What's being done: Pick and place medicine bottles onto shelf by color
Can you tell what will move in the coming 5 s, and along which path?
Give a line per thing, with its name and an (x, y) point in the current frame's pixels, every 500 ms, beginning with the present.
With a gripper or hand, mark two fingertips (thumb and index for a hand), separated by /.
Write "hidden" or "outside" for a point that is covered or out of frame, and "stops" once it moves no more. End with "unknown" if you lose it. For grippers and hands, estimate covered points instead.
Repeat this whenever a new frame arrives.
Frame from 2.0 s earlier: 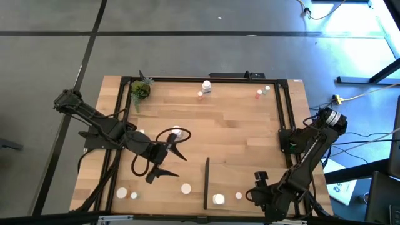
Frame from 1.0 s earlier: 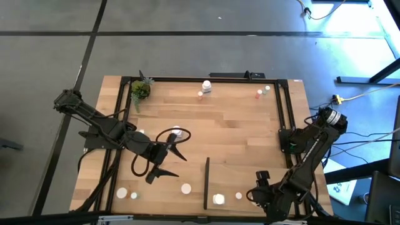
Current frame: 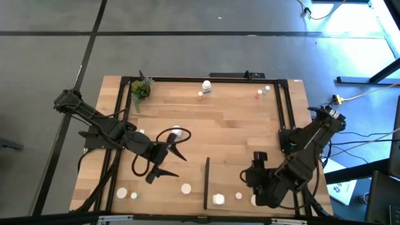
robot's left gripper: (186, 161)/(179, 176) (184, 156)/(179, 171) (189, 137)/(189, 150) (190, 111)/(195, 121) (186, 106)/(190, 116) (183, 93)/(185, 103) (182, 91)/(184, 101) (183, 91)/(183, 102) (182, 90)/(183, 101) (181, 85)/(180, 96) (180, 82)/(179, 93)
robot's right gripper: (247, 184)/(247, 171) (242, 151)/(245, 137) (251, 112)/(258, 101) (250, 96)/(255, 86) (246, 100)/(250, 91) (252, 85)/(261, 81) (264, 78)/(274, 78) (265, 79)/(275, 81) (264, 78)/(273, 81) (264, 78)/(273, 83) (267, 82)/(274, 87)

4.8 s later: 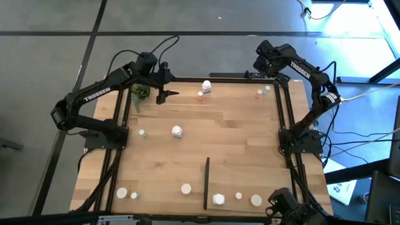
hand on the right: outside outside outside outside outside outside (259, 223)/(266, 221) (258, 218)/(266, 215) (257, 214)/(267, 211) (259, 217)/(269, 214) (262, 220)/(271, 217)
robot's right gripper: (265, 76)/(273, 82) (266, 87)/(273, 93) (265, 86)/(272, 92) (265, 87)/(272, 92) (265, 86)/(272, 92) (263, 84)/(270, 90) (262, 84)/(269, 90) (261, 85)/(268, 91) (262, 89)/(270, 95) (264, 89)/(271, 94) (264, 87)/(271, 92)

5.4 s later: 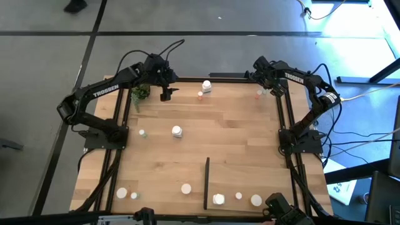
hand on the right: (265, 223)/(274, 221) outside (263, 209)/(271, 218) (264, 210)/(272, 217) (267, 213)/(274, 217) (270, 216)/(276, 220) stops

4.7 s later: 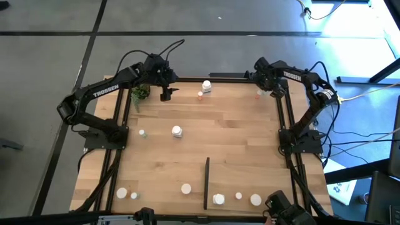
hand on the right: (268, 216)/(275, 221) (269, 216)/(275, 221) (270, 218)/(275, 222) (267, 217)/(273, 222) outside outside (262, 222)/(271, 221) (262, 217)/(269, 219) (261, 218)/(267, 220) (260, 216)/(267, 219) outside

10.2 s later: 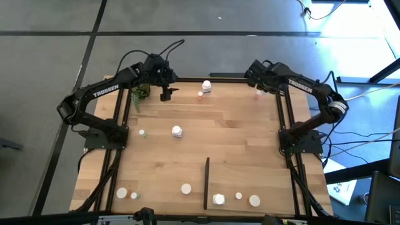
small green bottle with white cap: (264, 89) hidden hidden hidden hidden (264, 133) (271, 145) hidden hidden hidden hidden
robot's left gripper: (178, 78)/(179, 89) (178, 78)/(179, 89) (179, 76)/(181, 87) (179, 76)/(181, 87) (184, 85)/(185, 95) (190, 107)/(188, 118) (195, 124)/(193, 136) (194, 129)/(191, 142) stops
robot's right gripper: (264, 88)/(268, 90) (266, 92)/(271, 92) (257, 104)/(261, 102) (253, 113)/(257, 110) (254, 120)/(257, 116) (263, 136)/(264, 131) (274, 153)/(273, 148) (279, 173)/(280, 167) (280, 189)/(283, 185) (277, 195)/(280, 191) (272, 192)/(275, 187)

